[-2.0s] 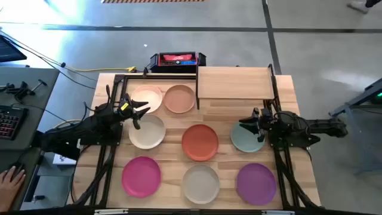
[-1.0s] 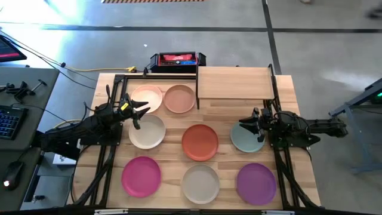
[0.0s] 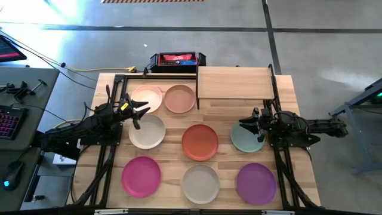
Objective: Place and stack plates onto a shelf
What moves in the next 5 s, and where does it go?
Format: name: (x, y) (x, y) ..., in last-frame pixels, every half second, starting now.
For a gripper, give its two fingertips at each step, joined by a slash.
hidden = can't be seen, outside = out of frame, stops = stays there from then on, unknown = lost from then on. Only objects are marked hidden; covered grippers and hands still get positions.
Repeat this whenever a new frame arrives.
robot's left gripper: (149, 103)/(150, 108) (149, 103)/(150, 108) (149, 103)/(150, 108) (149, 104)/(150, 107) (147, 101)/(149, 104) (147, 100)/(148, 102) (147, 100)/(148, 102) (129, 87)/(129, 90) (115, 80)/(114, 84) (130, 76)/(130, 80) (151, 86)/(150, 89)
robot's right gripper: (239, 125)/(238, 122) (239, 125)/(238, 122) (239, 125)/(238, 122) (239, 125)/(239, 122) (239, 125)/(239, 122) (239, 124)/(239, 121) (239, 124)/(238, 121) (244, 119)/(243, 116) (261, 107)/(259, 103) (249, 108)/(248, 105) (240, 124)/(241, 122)

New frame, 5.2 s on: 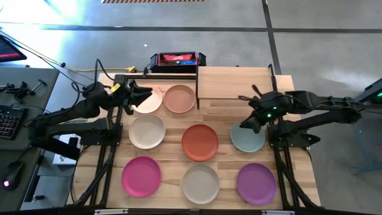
red plate: (200, 142) (200, 142) (200, 142) (200, 142) (200, 142) (200, 142) (200, 143) (199, 146) (205, 134) (214, 118) (238, 91)
robot's left gripper: (153, 89)/(152, 93) (155, 100)/(156, 103) (157, 109)/(157, 113) (160, 115)/(160, 119) stops
robot's right gripper: (240, 127)/(241, 125) (237, 135)/(239, 133) (233, 146)/(236, 144) (221, 144)/(225, 143) (217, 144)/(221, 143) (214, 144)/(218, 143) (215, 143)/(216, 143) (215, 144)/(215, 144) (223, 134)/(223, 134) (231, 115)/(231, 115) (257, 92)/(257, 92)

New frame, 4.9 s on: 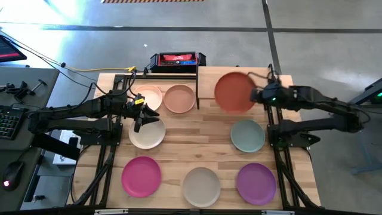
red plate: (236, 93) (254, 74) (252, 78) stops
robot's left gripper: (159, 115)/(159, 119) (160, 114)/(160, 118) (160, 113)/(160, 117) (160, 113)/(160, 117) (160, 113)/(160, 117) (160, 113)/(160, 117) (160, 113)/(160, 117) (159, 118)/(159, 121) (153, 137)/(152, 141) (151, 152)/(151, 156) (149, 160)/(149, 164)
robot's right gripper: (254, 95)/(254, 95) (270, 81)/(270, 81) (269, 83)/(269, 83) (268, 83)/(268, 83) (266, 85)/(266, 85) (267, 85)/(270, 85) (264, 87)/(267, 88) (265, 92)/(268, 94) (259, 99)/(262, 100) (252, 106)/(255, 107) (239, 114)/(241, 114)

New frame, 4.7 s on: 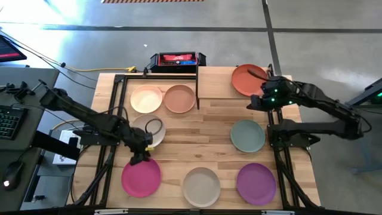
magenta plate: (141, 177) (141, 177) (141, 177) (141, 177) (141, 176) (145, 180) (148, 180) (156, 173) (167, 160) (178, 146) (182, 141)
robot's left gripper: (150, 157)/(149, 162) (151, 157)/(151, 162) (151, 157)/(150, 162) (150, 156)/(149, 161) (149, 156)/(148, 161) (150, 161)/(150, 161) (151, 161)/(151, 161) (154, 153)/(154, 153) (168, 140)/(168, 140) (173, 125)/(173, 125) (171, 124)/(171, 125)
robot's right gripper: (246, 108)/(249, 108) (235, 119)/(237, 119) (225, 127)/(227, 126) (223, 127)/(226, 126) (223, 127)/(226, 126) (223, 126)/(225, 125) (223, 126)/(225, 125) (222, 127)/(224, 126) (219, 131)/(222, 130) (207, 134)/(209, 133) (201, 137)/(203, 136)

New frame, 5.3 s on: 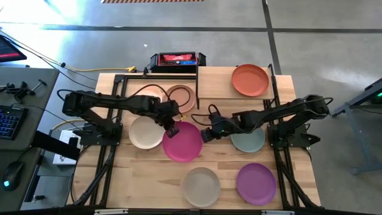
magenta plate: (183, 142) (185, 142) (186, 142) (187, 143) (190, 144) (199, 133) (216, 109) (236, 84) (246, 75) (250, 77) (250, 77)
robot's left gripper: (174, 126)/(174, 126) (177, 125)/(177, 125) (177, 125)/(177, 125) (177, 127)/(178, 128) (177, 124)/(179, 127) (173, 116)/(175, 119) (171, 110)/(173, 114) (169, 99)/(171, 102) (168, 94)/(170, 98) stops
robot's right gripper: (201, 136)/(203, 135) (202, 137)/(204, 136) (203, 136)/(203, 136) (203, 137)/(203, 137) (204, 137)/(204, 137) (213, 132)/(213, 132) (234, 106)/(234, 106) (254, 85)/(254, 85) (264, 84)/(264, 84) stops

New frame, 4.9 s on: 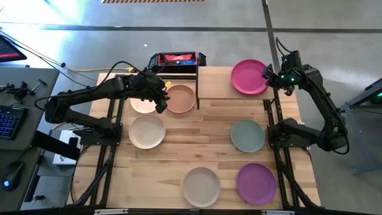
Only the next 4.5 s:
robot's left gripper: (168, 94)/(170, 98) (168, 94)/(170, 98) (168, 94)/(170, 98) (168, 93)/(170, 96) (167, 91)/(169, 94) (163, 94)/(165, 98) (157, 101)/(160, 104) (157, 102)/(160, 105) (156, 102)/(159, 105) (151, 114)/(153, 118)
robot's right gripper: (266, 83)/(266, 83) (266, 83)/(267, 83) (266, 84)/(266, 84) (266, 84)/(267, 84) (266, 84)/(268, 86) (257, 89)/(259, 91) (250, 110)/(251, 110) (243, 133)/(243, 131) (243, 156)/(243, 153) (245, 165)/(244, 162)

